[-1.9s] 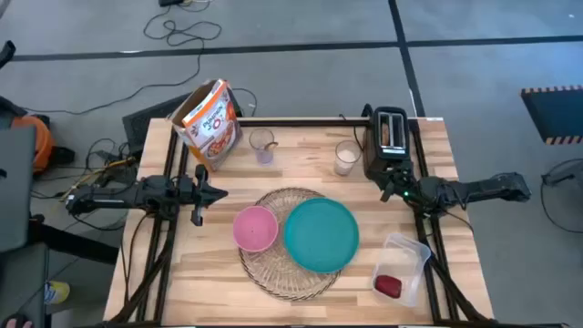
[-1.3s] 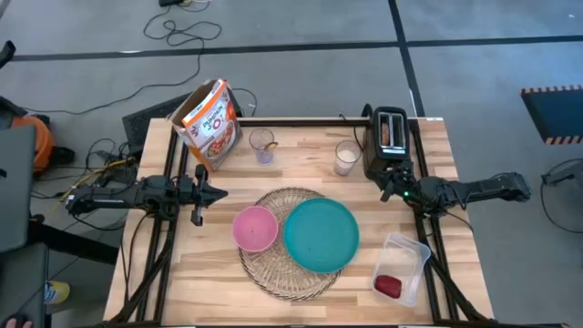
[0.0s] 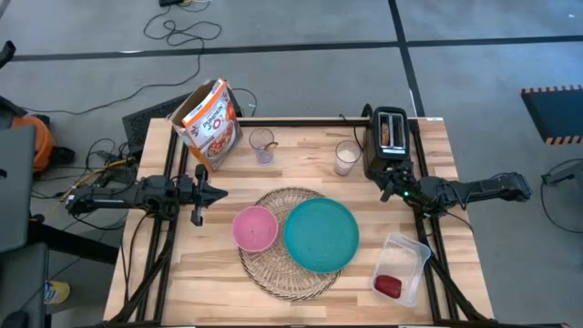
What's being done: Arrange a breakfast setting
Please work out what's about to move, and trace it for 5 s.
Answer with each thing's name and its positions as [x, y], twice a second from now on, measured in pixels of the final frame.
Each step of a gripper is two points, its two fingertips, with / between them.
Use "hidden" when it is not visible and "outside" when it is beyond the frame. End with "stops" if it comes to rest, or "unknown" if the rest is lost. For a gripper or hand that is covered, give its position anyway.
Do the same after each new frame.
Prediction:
robot's left gripper: [228, 195]/[228, 195] [228, 195]/[228, 195] [228, 195]/[228, 195] [228, 195]/[228, 195] [227, 193]/[227, 193] [225, 195]/[225, 195] [226, 189]/[226, 189] [217, 145]/[217, 145] [195, 108]/[198, 110] [187, 98]/[199, 105] [194, 108]/[204, 115]

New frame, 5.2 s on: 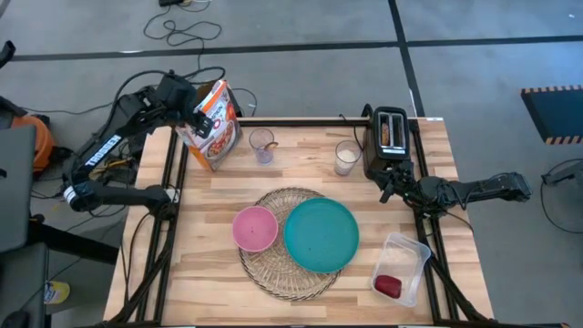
orange and white cereal box: [208, 125] [209, 125] [207, 121] [198, 110] [194, 96] [210, 89] [238, 105] [253, 122] [263, 135] [275, 143] [280, 144]
robot's left gripper: [194, 111]/[204, 118] [200, 124]/[209, 131] [204, 129]/[204, 129] [190, 120]/[190, 120] [181, 106]/[181, 106] [189, 99]/[189, 99] [221, 110]/[221, 110] [233, 123]/[233, 123] [249, 137]/[249, 137] [259, 148]/[259, 148] [261, 148]/[261, 148]
robot's right gripper: [368, 169]/[368, 169] [368, 169]/[368, 169] [368, 169]/[368, 169] [368, 169]/[368, 169] [368, 169]/[368, 169] [367, 170]/[368, 169] [364, 178]/[364, 178] [364, 178]/[364, 178] [361, 181]/[362, 181] [357, 186]/[358, 180] [351, 188]/[354, 173]

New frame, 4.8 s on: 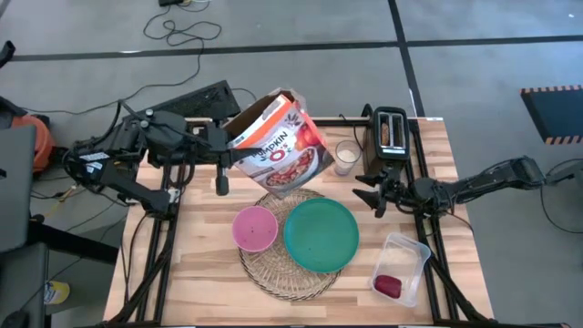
orange and white cereal box: [280, 144] [280, 144] [281, 145] [283, 146] [285, 150] [287, 153] [288, 154] [287, 152] stops
robot's right gripper: [352, 189]/[354, 177] [351, 185]/[355, 172] [341, 191]/[346, 174] [333, 193]/[334, 174] [316, 192]/[312, 171] [314, 194]/[307, 172] [318, 204]/[308, 181] [317, 199]/[306, 180] [314, 191]/[305, 172] [311, 187]/[303, 165] [310, 185]/[303, 168]

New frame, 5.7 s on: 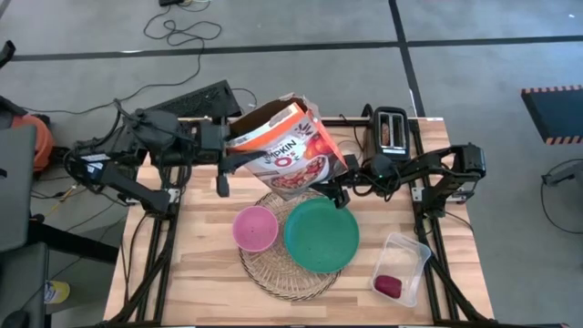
orange and white cereal box: [286, 148] [286, 145] [286, 142] [287, 140] [289, 149] [291, 167] [296, 185] [302, 198] [305, 205] stops
robot's left gripper: [265, 140]/[266, 151] [271, 145]/[272, 155] [275, 147]/[275, 148] [275, 147]/[275, 148] [251, 126]/[253, 139] [227, 114]/[231, 127] [224, 134]/[227, 145] [222, 160]/[224, 170] [221, 163]/[223, 173] stops
robot's right gripper: [310, 184]/[305, 168] [311, 185]/[305, 167] [310, 180]/[304, 159] [309, 178]/[305, 162] [316, 182]/[313, 167] [327, 191]/[323, 175] [337, 203]/[332, 187] [340, 214]/[336, 200] [346, 218]/[344, 204] stops

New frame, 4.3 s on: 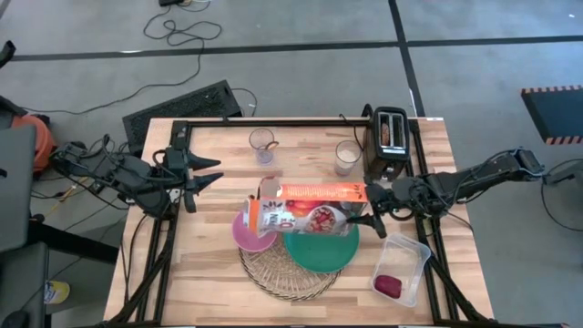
orange and white cereal box: [307, 208] [306, 207] [306, 207] [304, 207] [300, 206] stops

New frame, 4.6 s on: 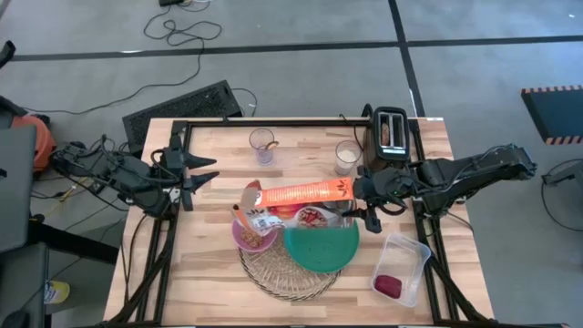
orange and white cereal box: [296, 205] [296, 205] [296, 205] [295, 204] [294, 210] [302, 202] [305, 202] [308, 191] [311, 180] [314, 169] [302, 148]
robot's left gripper: [217, 162]/[219, 172] [217, 162]/[219, 172] [217, 162]/[219, 172] [217, 162]/[219, 172] [217, 162]/[219, 172] [217, 162]/[219, 172] [217, 161]/[219, 171] [217, 161]/[219, 171] [217, 161]/[219, 171] [219, 160]/[221, 170] [230, 160]/[233, 170]
robot's right gripper: [343, 214]/[341, 199] [342, 214]/[341, 199] [342, 214]/[340, 199] [342, 213]/[340, 198] [341, 217]/[339, 202] [348, 213]/[346, 198] [348, 213]/[346, 199] [347, 212]/[344, 198] [351, 208]/[347, 193] [356, 194]/[351, 178] [341, 176]/[336, 159]

